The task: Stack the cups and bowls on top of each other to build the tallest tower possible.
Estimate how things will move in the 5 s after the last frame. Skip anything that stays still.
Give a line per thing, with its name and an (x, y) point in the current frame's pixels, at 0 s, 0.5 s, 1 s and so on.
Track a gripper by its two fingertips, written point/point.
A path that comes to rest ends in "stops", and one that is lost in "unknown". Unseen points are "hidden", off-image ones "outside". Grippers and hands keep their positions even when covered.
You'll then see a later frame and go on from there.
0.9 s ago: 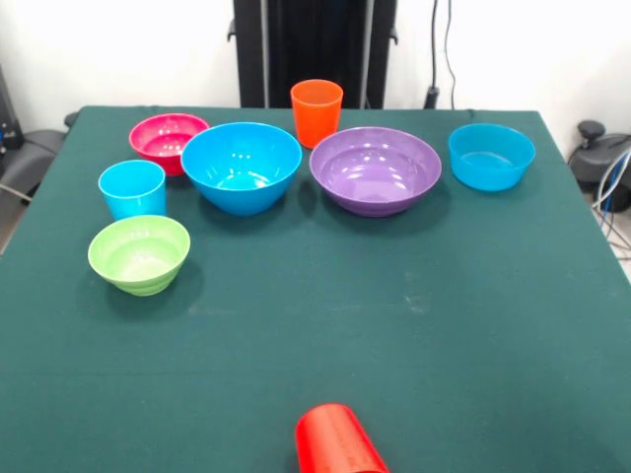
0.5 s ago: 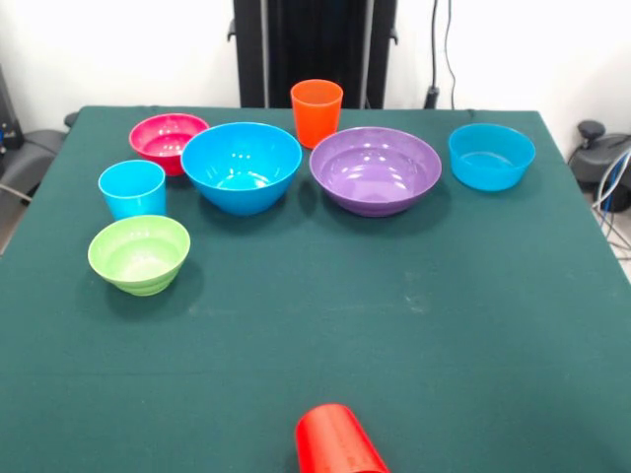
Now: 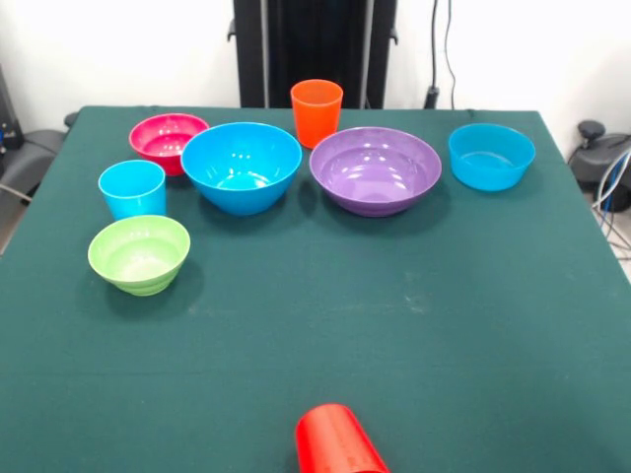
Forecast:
robot gripper: outside outside outside outside outside outside outside outside (579, 229)/(629, 232) (527, 231)/(579, 234) (500, 233)/(549, 236)

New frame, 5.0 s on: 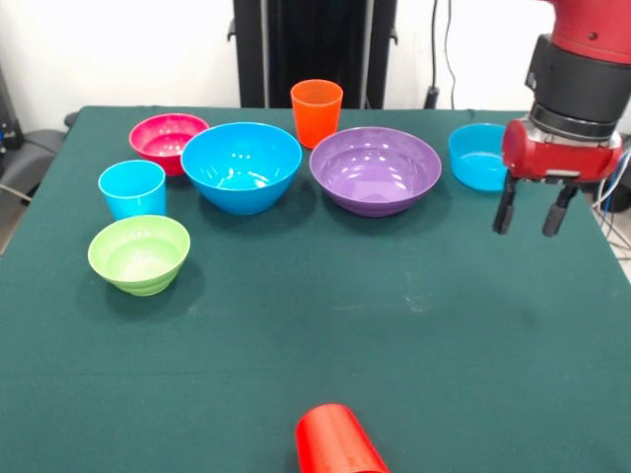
robot gripper: (500, 233)/(549, 236) (456, 235)/(506, 238) (425, 228)/(474, 231) (407, 214)/(455, 216) (379, 190)/(429, 193) (342, 171)/(394, 175) (312, 165)/(363, 169) (303, 158)/(351, 163) (302, 154)/(348, 159) (299, 163)/(342, 166) (273, 168)/(317, 170)

